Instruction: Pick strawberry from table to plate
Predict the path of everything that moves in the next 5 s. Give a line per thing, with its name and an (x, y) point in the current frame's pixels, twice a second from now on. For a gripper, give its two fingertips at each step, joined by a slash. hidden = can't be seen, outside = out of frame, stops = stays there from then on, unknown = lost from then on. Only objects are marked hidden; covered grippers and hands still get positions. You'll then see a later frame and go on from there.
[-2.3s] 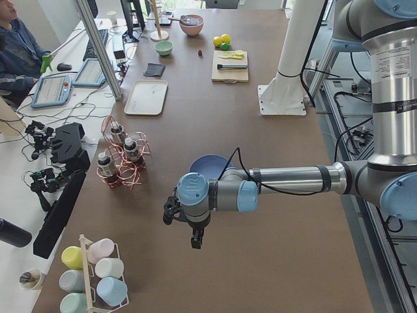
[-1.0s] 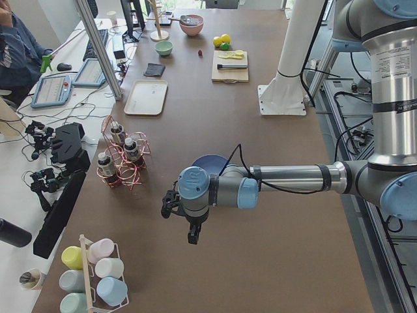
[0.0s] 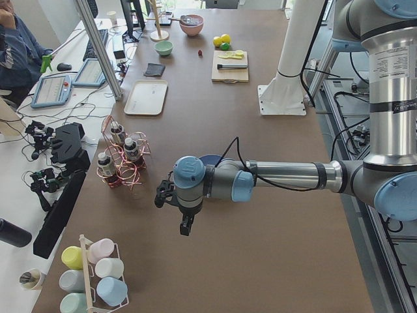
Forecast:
blue plate: (212, 175) (212, 175) (212, 175) (212, 175) (212, 175) (212, 175) (213, 168) (213, 160) (214, 153) (212, 132) (210, 109)
robot's left gripper: (188, 232)/(195, 209) (177, 221)/(187, 200) (169, 208)/(183, 190) (174, 197)/(187, 181) (184, 198)/(195, 182) (193, 200)/(203, 184) (200, 200)/(209, 185) (204, 198)/(209, 188) (208, 180)/(208, 179) (199, 145)/(199, 144) (201, 117)/(201, 116)

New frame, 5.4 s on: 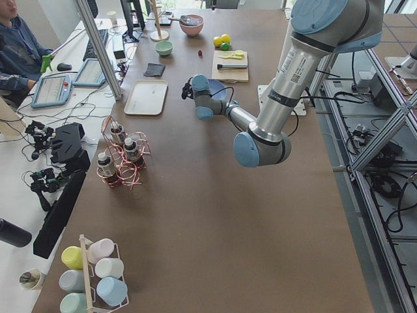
robot's left gripper: (203, 108)/(203, 107) (199, 108)/(199, 107) (196, 112)/(198, 108) (187, 121)/(194, 108) (171, 140)/(180, 125) (155, 179)/(169, 164) (154, 209)/(168, 190) (168, 228)/(179, 206) stops
robot's right gripper: (212, 12)/(211, 8) (213, 13)/(211, 8) (213, 13)/(211, 9) (206, 18)/(206, 13) (198, 33)/(198, 27) (196, 40)/(197, 34) (195, 43)/(196, 37) (194, 49)/(195, 43) (196, 55)/(197, 49) (198, 57)/(199, 51) (199, 57)/(200, 52)

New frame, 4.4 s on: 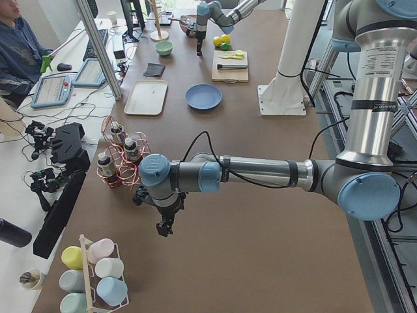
red strawberry: (200, 53) (200, 53) (200, 53) (200, 59) (200, 71) (201, 84) (202, 91) (204, 97) stops
robot's right gripper: (197, 57)/(199, 50) (198, 57)/(199, 51) (199, 56)/(200, 54) (196, 57)/(197, 55) (193, 68)/(195, 66) (199, 86)/(201, 84) (202, 97)/(204, 95) (203, 99)/(206, 97) (199, 98)/(205, 92) (196, 79)/(202, 71) (195, 54)/(197, 46)

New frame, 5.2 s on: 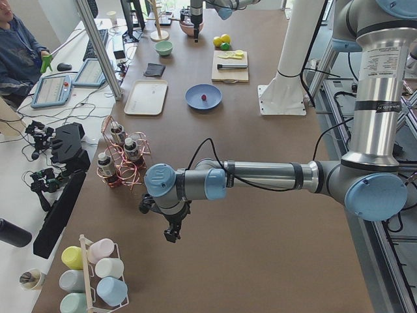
robot's left gripper: (178, 237)/(187, 214) (178, 238)/(188, 215) (179, 238)/(188, 215) (180, 239)/(190, 216) (180, 239)/(189, 216) (180, 240)/(190, 217) (180, 240)/(190, 217) (180, 241)/(190, 218) (181, 241)/(190, 218) (183, 243)/(192, 219) (185, 244)/(193, 221)
robot's right gripper: (196, 43)/(197, 35) (205, 19)/(202, 13) (210, 7)/(207, 2) (214, 6)/(212, 0) stops

